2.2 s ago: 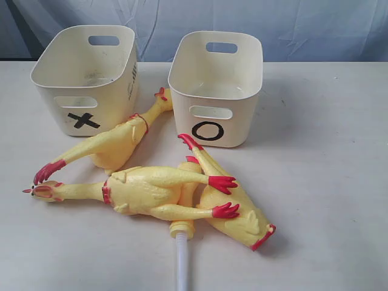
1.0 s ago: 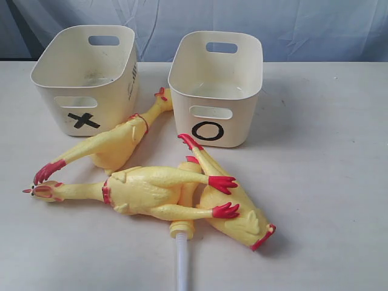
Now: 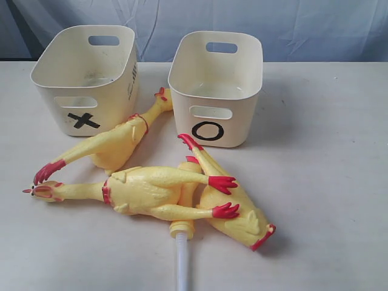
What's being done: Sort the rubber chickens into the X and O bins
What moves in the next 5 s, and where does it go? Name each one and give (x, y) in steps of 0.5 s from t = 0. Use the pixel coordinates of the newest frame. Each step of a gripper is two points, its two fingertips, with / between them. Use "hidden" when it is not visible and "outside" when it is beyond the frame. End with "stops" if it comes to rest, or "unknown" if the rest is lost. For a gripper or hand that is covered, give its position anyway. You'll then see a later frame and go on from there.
whole yellow rubber chicken: (141, 192) (141, 192) (141, 192) (141, 192) (141, 192) (141, 192) (141, 192) (141, 192) (141, 192) (136, 202) (107, 186)
robot's right gripper: outside (262, 76)/(262, 76) (215, 103)/(215, 103) (121, 114)/(121, 114) (131, 144)/(131, 144) (140, 117)/(140, 117) (147, 146)/(147, 146) (127, 182)/(139, 138) (146, 213)/(155, 153) (150, 225)/(151, 179) (120, 214)/(121, 162)

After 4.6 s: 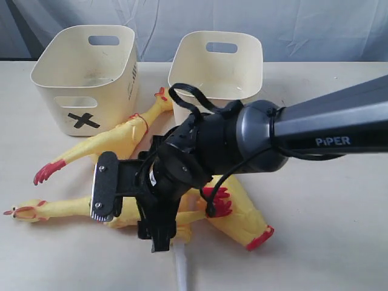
whole yellow rubber chicken: (135, 206) (100, 181) (149, 60) (202, 10) (214, 16) (205, 23) (202, 25) (201, 33) (208, 57) (208, 68) (208, 68)
robot's right gripper: (145, 229)/(144, 182) (114, 205)/(116, 151) (68, 77)/(94, 18) outside (189, 4)/outside (185, 20)/(222, 13) (177, 39)/(216, 32) (179, 29)/(219, 17) (185, 19)/(237, 10) (163, 43)/(209, 13) (124, 145)/(123, 81)

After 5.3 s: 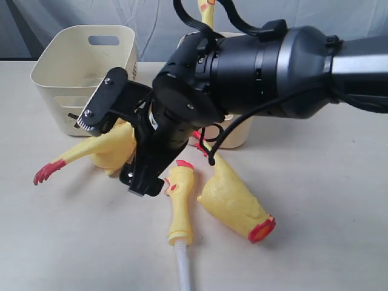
rubber chicken head with white tube: (181, 212) (181, 212) (178, 214) (165, 223) (61, 21) (88, 18) (91, 68) (92, 89) stops
headless rubber chicken body: (232, 196) (232, 196) (232, 196) (232, 196) (232, 196) (232, 196) (232, 196) (232, 196) (233, 199) (195, 163) (132, 100)
robot's right gripper: (138, 179)/(163, 122) (129, 240)/(186, 203) (153, 272)/(194, 239) (160, 253)/(179, 237) outside outside (51, 14)/outside (166, 144)/(207, 105) (216, 201)/(252, 158) (224, 265)/(263, 222) (215, 282)/(244, 254)

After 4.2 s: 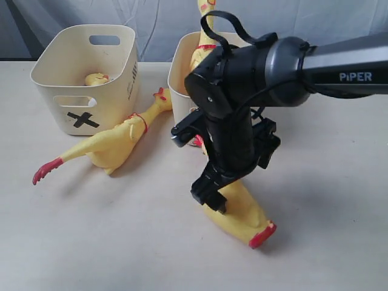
headless rubber chicken body: (233, 201) (170, 138) (106, 75) (42, 12) (73, 11) (74, 25) (84, 39) (94, 52) (99, 59) stops
whole yellow rubber chicken: (112, 141) (111, 141) (110, 141) (110, 141) (110, 141) (110, 141) (110, 141) (110, 141) (110, 141) (110, 145) (111, 153)
robot's right gripper: (224, 209)/(262, 168) (227, 281)/(257, 249) (137, 262)/(170, 243) outside (70, 44)/(99, 27) (68, 54)/(98, 43) (48, 51)/(89, 37) (96, 139)/(100, 99) (108, 155)/(111, 117) (86, 148)/(86, 142) (91, 159)/(91, 154)

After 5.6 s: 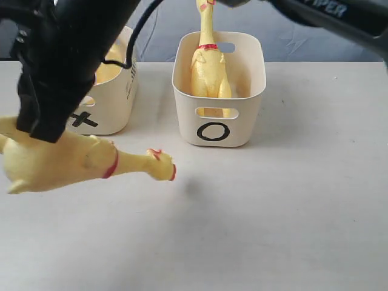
whole yellow rubber chicken: (61, 160) (45, 64) (89, 51) (132, 38) (176, 25) (188, 39) (198, 49) stops
robot's right gripper: (24, 126)/(25, 121) outside outside outside outside (178, 30)/(181, 25) (190, 27)/(208, 1) (288, 209)/(305, 184) (345, 270)/(365, 241) (354, 79)/(385, 41) outside

